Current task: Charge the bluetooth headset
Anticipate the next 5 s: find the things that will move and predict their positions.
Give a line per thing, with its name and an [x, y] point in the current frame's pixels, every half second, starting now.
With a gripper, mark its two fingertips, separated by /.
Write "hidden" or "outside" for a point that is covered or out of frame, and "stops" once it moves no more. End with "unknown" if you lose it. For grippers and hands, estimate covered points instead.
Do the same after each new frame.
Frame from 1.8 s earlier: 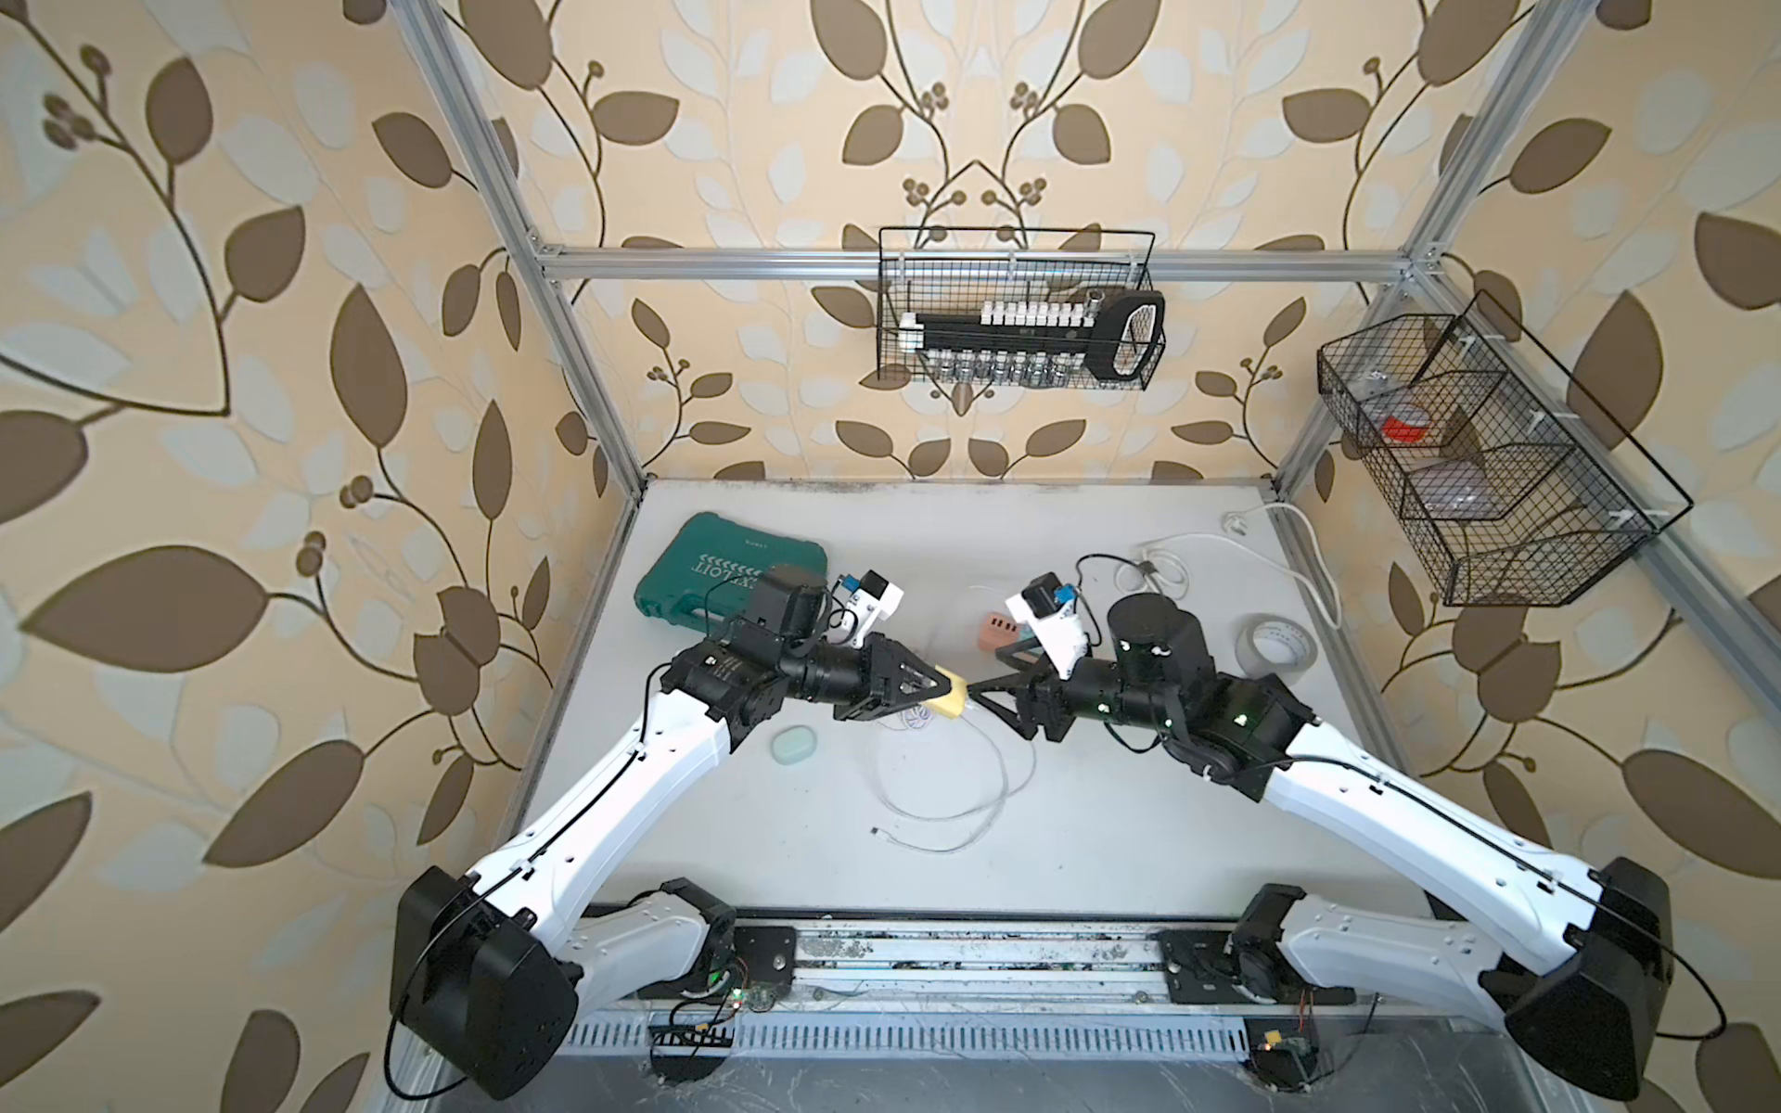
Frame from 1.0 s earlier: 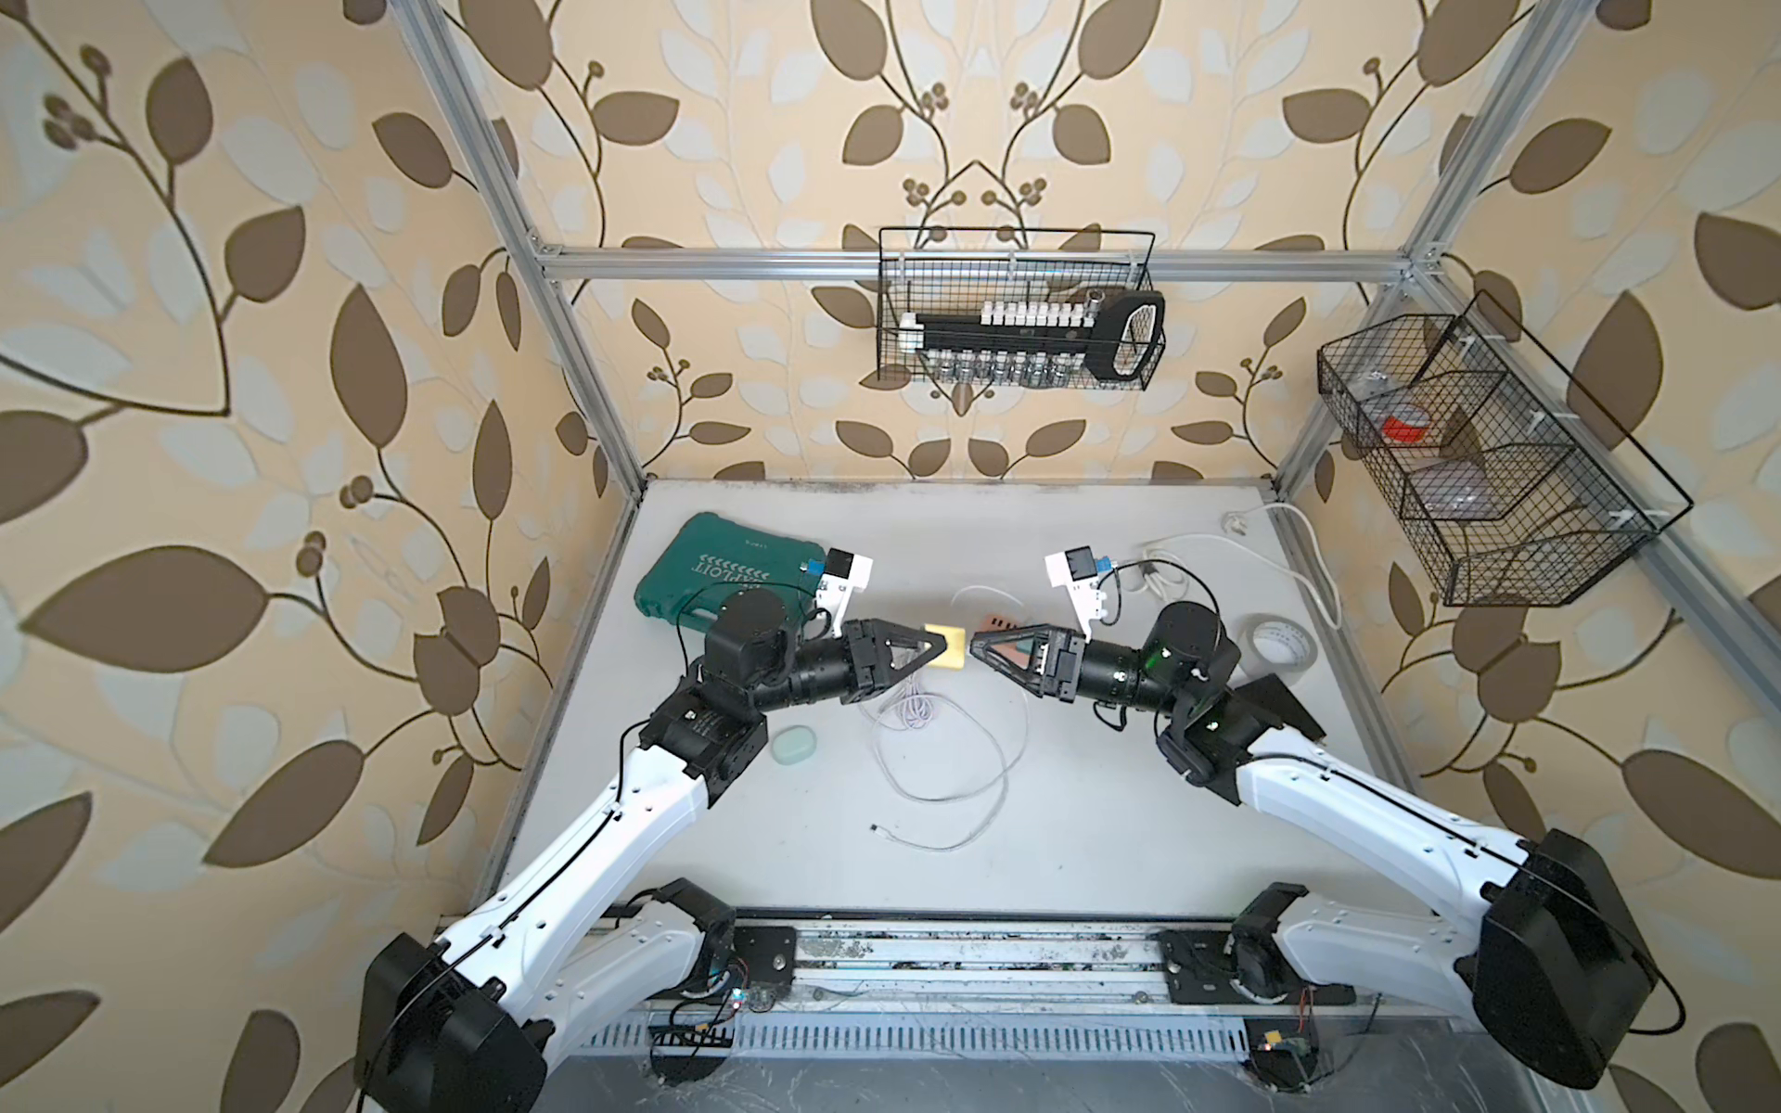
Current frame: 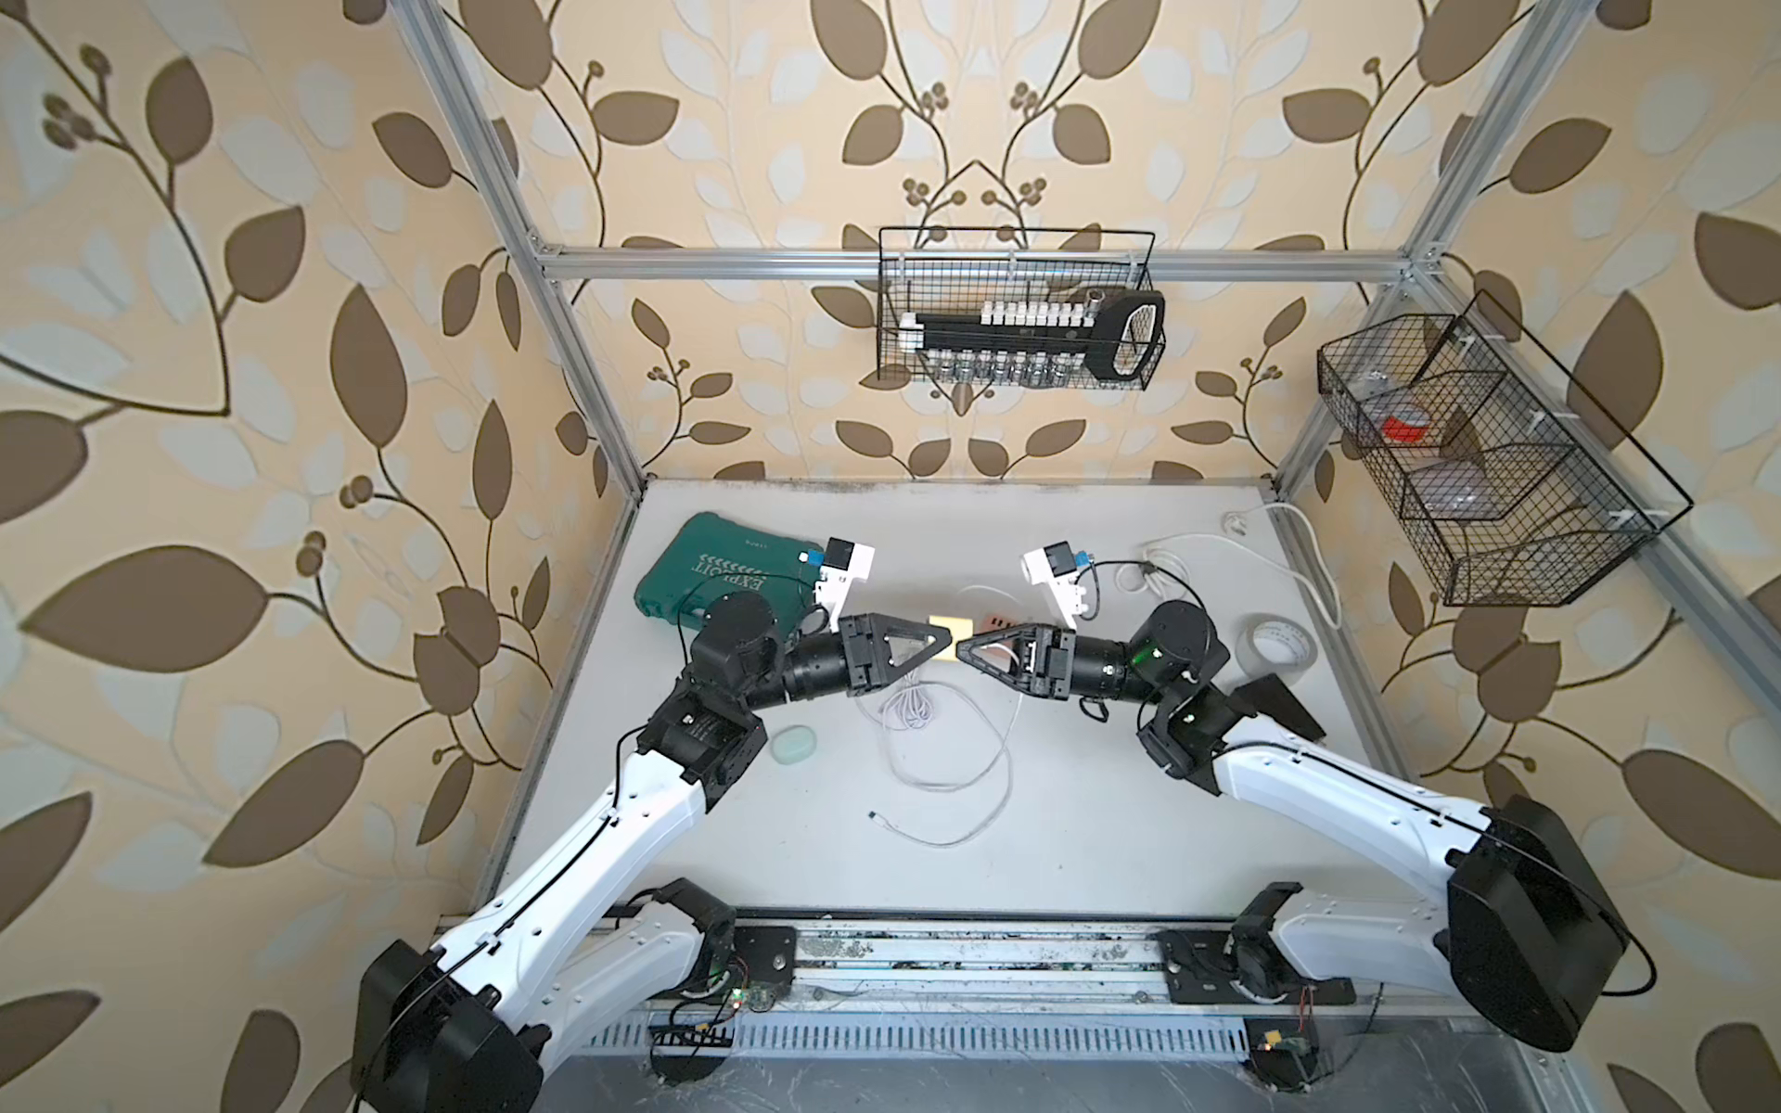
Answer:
yellow charger plug: [949, 637] [949, 634] [980, 618] [1028, 628] [1076, 639] stops
white charging cable: [941, 751] [941, 751] [966, 751] [1007, 739] [1049, 727] stops
robot's left gripper: [944, 639]/[948, 636] [943, 638]/[948, 636] [890, 673]/[925, 659] [864, 694]/[904, 677] [863, 713]/[903, 699] stops
robot's right gripper: [957, 650]/[954, 648] [953, 642]/[950, 642] [987, 624]/[992, 620] [1047, 637]/[1061, 626] [1071, 650]/[1080, 636] stops

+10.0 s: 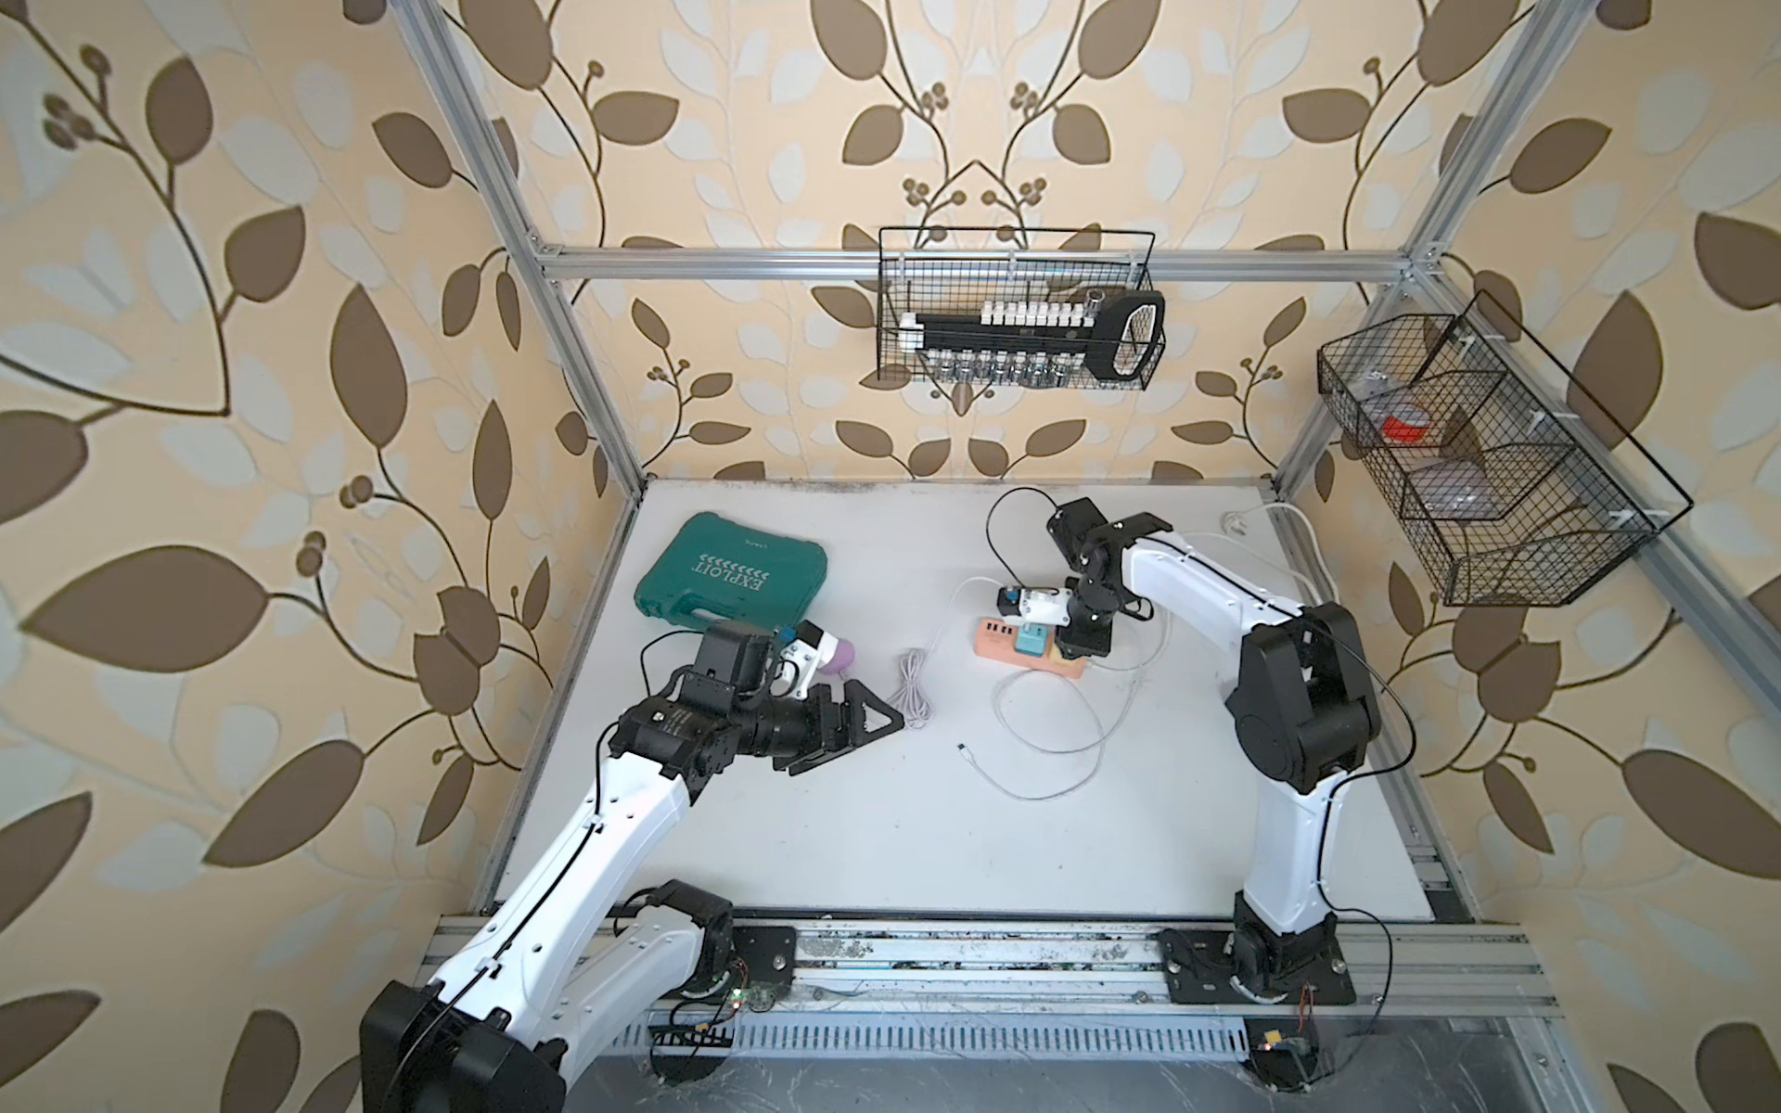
robot's left gripper: [855, 742]/[901, 721] [855, 744]/[901, 722] [854, 742]/[900, 720] [849, 742]/[896, 720] [837, 743]/[886, 718] [821, 756]/[872, 725] [819, 769]/[870, 735] [819, 768]/[870, 734] [823, 762]/[873, 727] [870, 763]/[914, 734] [923, 757]/[964, 732]
robot's right gripper: [1067, 657]/[1069, 642] [1065, 659]/[1068, 640] [1069, 644]/[1074, 619] [1080, 624]/[1089, 595] [1045, 647]/[1059, 625] [985, 767]/[998, 749] [978, 778]/[990, 763] [971, 765]/[972, 764] stops

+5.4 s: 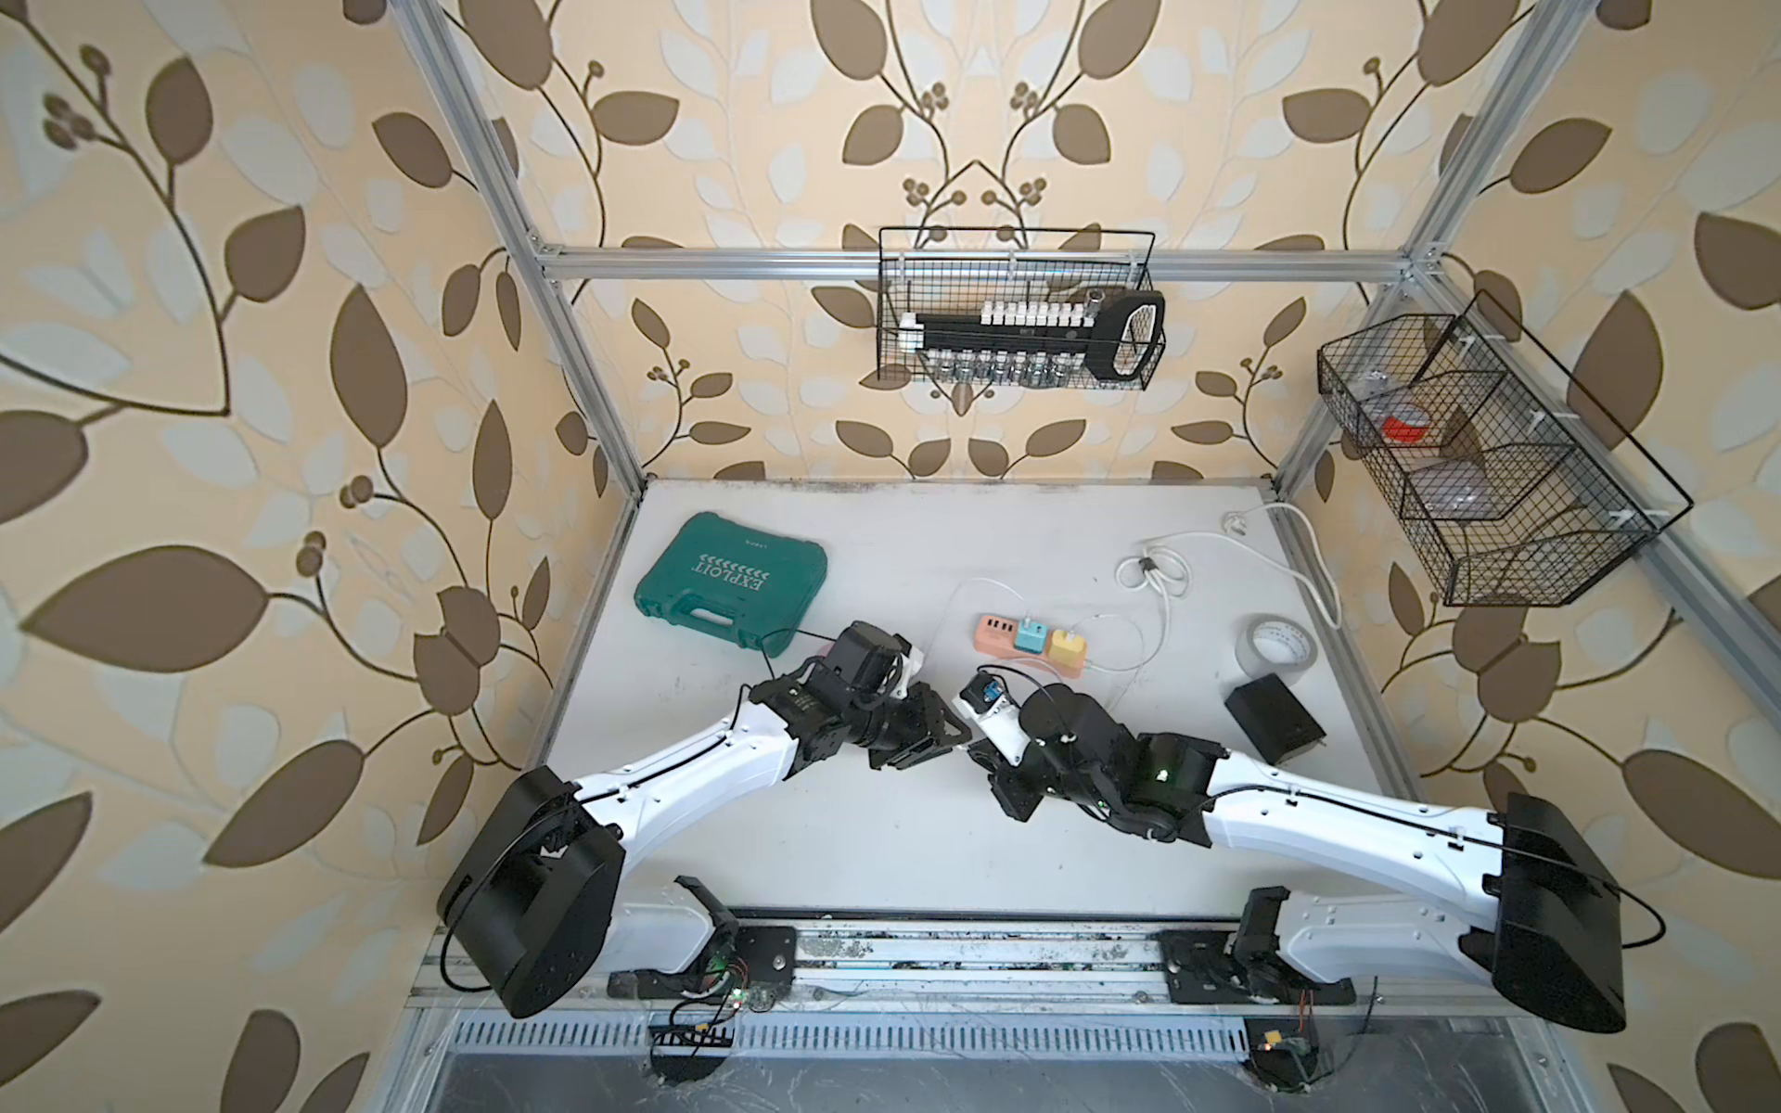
robot's left gripper: [951, 744]/[970, 733] [964, 731]/[966, 729] [947, 715]/[950, 714] [942, 700]/[944, 699] [942, 696]/[945, 696] [938, 691]/[940, 691] [936, 694]/[938, 694] [869, 698]/[918, 690] [768, 741]/[839, 706] [786, 776]/[846, 729] [790, 770]/[845, 723]
robot's right gripper: [972, 755]/[973, 754] [971, 763]/[980, 751] [975, 750]/[991, 734] [966, 716]/[973, 707] [944, 724]/[945, 719] [939, 720]/[938, 717] [931, 727]/[930, 726] [940, 742]/[940, 742] [951, 756]/[952, 754] stops

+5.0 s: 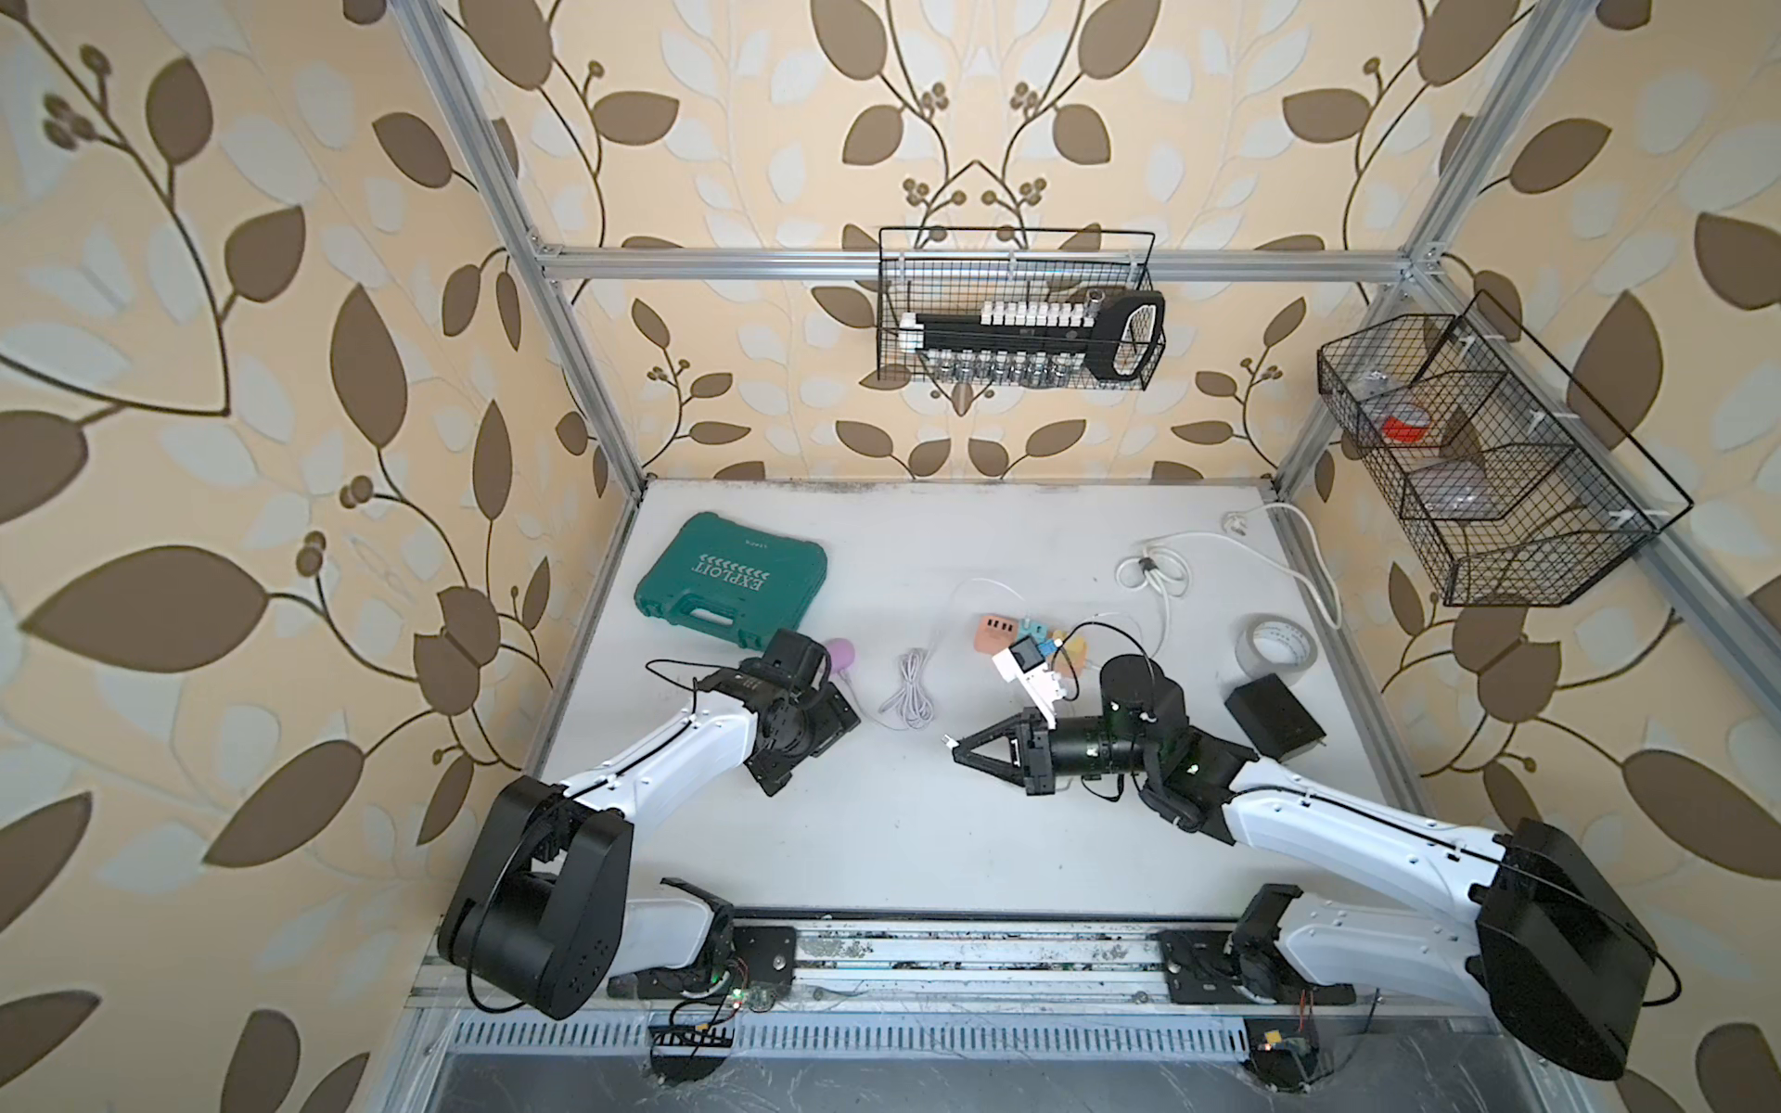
white charging cable: [1041, 729] [1041, 729] [1041, 729] [1041, 729] [1042, 729] [1043, 729] [1043, 729] [1042, 731] [1031, 731] [1016, 729] [1005, 726]
robot's left gripper: [790, 770]/[845, 723] [780, 755]/[836, 711] [787, 739]/[843, 698] [774, 769]/[825, 714] [785, 779]/[824, 718] [787, 778]/[824, 719] [793, 764]/[816, 726] [792, 742]/[816, 705] [798, 722]/[826, 685] [834, 723]/[869, 690] [822, 722]/[860, 691]
robot's right gripper: [955, 755]/[956, 754] [954, 754]/[955, 752] [955, 750]/[956, 749] [952, 748]/[952, 747] [959, 752]/[960, 750] [960, 753]/[961, 752] [963, 754]/[963, 752] [964, 759]/[965, 758] [931, 758]/[932, 756] [896, 758]/[896, 757] [877, 751]/[878, 750]

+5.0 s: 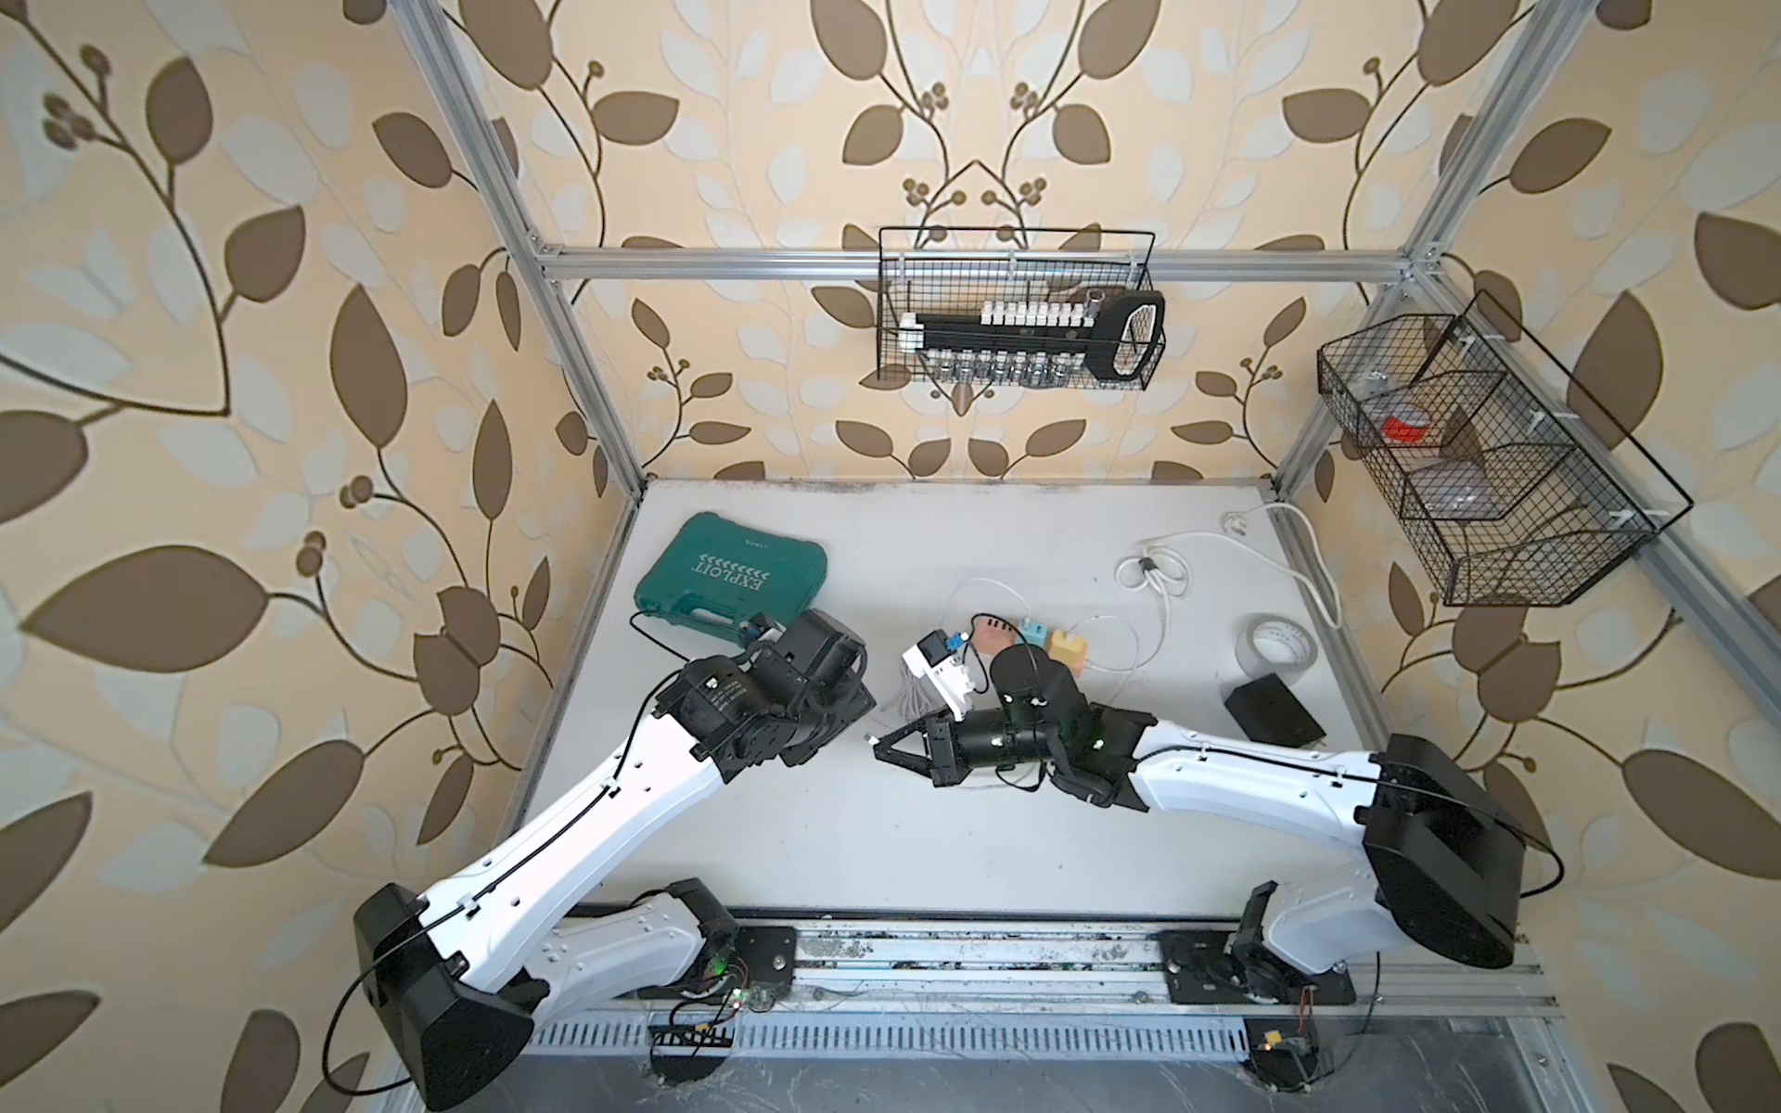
robot's right gripper: [877, 751]/[878, 750] [864, 738]/[865, 738] [855, 731]/[856, 731] [851, 730]/[853, 729] [848, 725]/[850, 725] [850, 721]/[851, 721] [848, 711]/[849, 712] [845, 709]/[846, 709] stops

